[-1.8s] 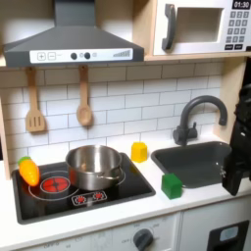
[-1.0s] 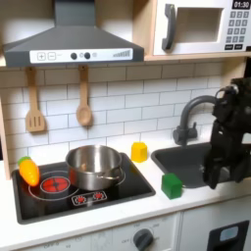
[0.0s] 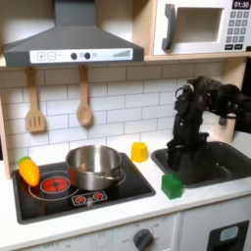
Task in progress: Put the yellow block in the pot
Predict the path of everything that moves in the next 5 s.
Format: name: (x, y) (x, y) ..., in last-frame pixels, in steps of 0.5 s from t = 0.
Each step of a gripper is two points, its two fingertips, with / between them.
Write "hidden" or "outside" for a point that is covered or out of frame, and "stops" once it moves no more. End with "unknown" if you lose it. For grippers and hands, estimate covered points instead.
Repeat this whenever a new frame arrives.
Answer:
gripper: (174, 168)/(191, 162) (157, 160)/(173, 154) (145, 157)/(161, 151) (147, 153)/(162, 147) (147, 154)/(162, 148) (145, 150)/(159, 144) (142, 146)/(157, 140) (134, 145)/(148, 139) (129, 147)/(143, 141) (129, 149)/(143, 143) (132, 150)/(146, 144)

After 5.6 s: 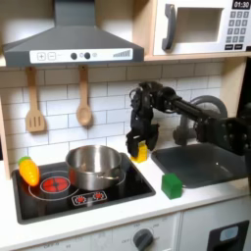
yellow block: (139, 152) (139, 152) (139, 152) (139, 152) (139, 153) (141, 148) (139, 137) (129, 135) (112, 139) (104, 142) (95, 146)
gripper: (132, 154)/(146, 147) (132, 157)/(145, 151) (131, 160)/(144, 154) (131, 159)/(142, 154) (132, 160)/(142, 155) (136, 151)/(146, 146) (135, 138)/(146, 133) (117, 144)/(128, 137) (105, 147)/(116, 139) (96, 149)/(107, 141) (88, 153)/(99, 145)

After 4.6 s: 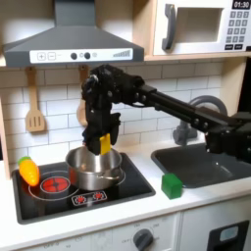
yellow block: (102, 143) (95, 147) (95, 153) (95, 158) (95, 163) stops
gripper: (95, 151)/(106, 142) (88, 154)/(99, 146) (88, 157)/(99, 150) (88, 165)/(99, 158) (88, 172)/(99, 166) (86, 175)/(100, 167) (85, 171)/(101, 162) (89, 152)/(105, 144) (84, 147)/(101, 138) (71, 149)/(88, 140) (69, 160)/(86, 150)

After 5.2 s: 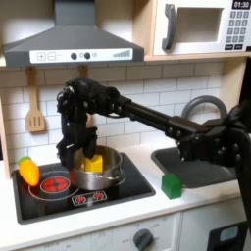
yellow block: (94, 164) (94, 164) (94, 164) (94, 164) (96, 164) (100, 162) (104, 161) (107, 160) (110, 159) stops
steel pot: (94, 167) (94, 167) (94, 167) (94, 167) (96, 167) (100, 166) (104, 164) (107, 163) (110, 162) stops
gripper: (69, 166)/(85, 156) (69, 173)/(85, 163) (68, 178)/(85, 168) (67, 181)/(84, 171) (68, 183)/(84, 173) (75, 180)/(79, 177) (81, 176)/(81, 176) (88, 173)/(88, 172) (88, 173)/(89, 173) (83, 176)/(94, 170) (84, 160)/(101, 152)

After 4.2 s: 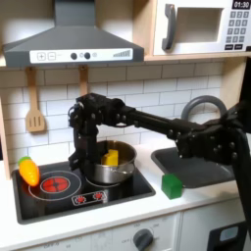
gripper: (86, 174)/(90, 172) (82, 174)/(97, 165) (85, 152)/(102, 143) (99, 148)/(114, 141) (106, 165)/(107, 164) (105, 169)/(105, 169) (102, 174)/(102, 174) (102, 182)/(102, 182) (101, 188)/(101, 188) stops

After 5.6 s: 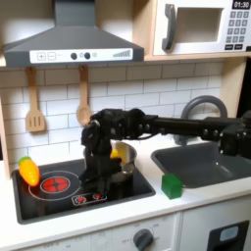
gripper: (100, 192)/(100, 192) (100, 193)/(100, 193) (100, 193)/(100, 193) (99, 194)/(99, 194) (103, 172)/(103, 172) (98, 158)/(103, 155) (75, 160)/(93, 149) (62, 155)/(80, 144) (54, 145)/(74, 136) (54, 145)/(73, 136) (51, 143)/(70, 134)

